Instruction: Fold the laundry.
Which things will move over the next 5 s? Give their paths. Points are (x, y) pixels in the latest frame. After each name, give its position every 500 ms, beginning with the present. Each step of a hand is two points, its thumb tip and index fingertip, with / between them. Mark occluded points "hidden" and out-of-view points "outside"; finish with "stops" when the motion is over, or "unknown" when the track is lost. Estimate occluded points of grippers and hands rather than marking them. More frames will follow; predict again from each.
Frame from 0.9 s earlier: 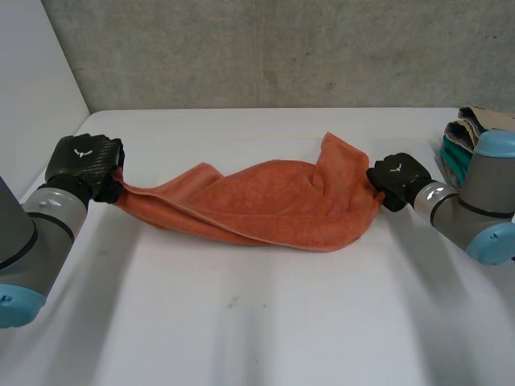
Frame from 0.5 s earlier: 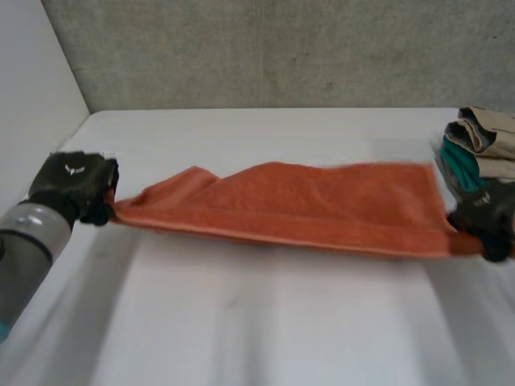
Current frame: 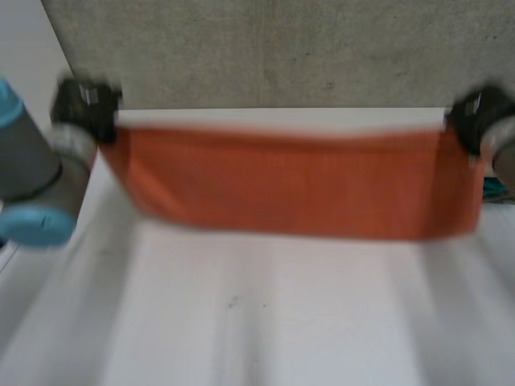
orange towel: (296, 183) (279, 181) (270, 189) (290, 241) (278, 222) (282, 222) (283, 221) (272, 222) (262, 225) (262, 229) (265, 230)
left robot hand: (110, 138)/(116, 121) (121, 172)/(125, 154) (126, 202)/(131, 184) (111, 220)/(121, 201) (153, 179)/(154, 130) (149, 211)/(156, 142) (151, 221)/(160, 152) (129, 213)/(135, 139) (120, 206)/(124, 128) (166, 215)/(179, 141) (183, 235)/(200, 165)
right robot hand: (462, 145)/(448, 125) (427, 173)/(415, 155) (410, 205)/(398, 187) (462, 253)/(443, 232) (433, 191)/(422, 162) (451, 244)/(431, 182) (465, 244)/(450, 216) (324, 228)/(304, 202) (224, 216)/(196, 183) (295, 237)/(266, 187) (314, 246)/(296, 214)

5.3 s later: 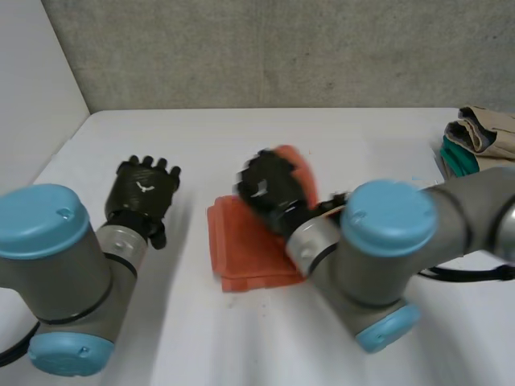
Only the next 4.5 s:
orange towel: (264, 229) (261, 235) (259, 238) (256, 239) (252, 233) (250, 221) (293, 196) (386, 142) (486, 43) (513, 115)
left robot hand: (159, 244)/(175, 169) (220, 210)/(236, 134) (224, 255)/(238, 188) (241, 219)/(287, 138) (247, 214)/(305, 131) (245, 213)/(302, 129) (243, 212)/(297, 126) (241, 210)/(295, 125) (241, 210)/(293, 124) (242, 214)/(295, 129)
right robot hand: (267, 219)/(242, 188) (290, 217)/(271, 153) (293, 247)/(276, 185) (292, 275)/(265, 207) (276, 276)/(250, 218) (276, 248)/(254, 205) (321, 210)/(298, 174) (409, 133)/(390, 95) outside outside

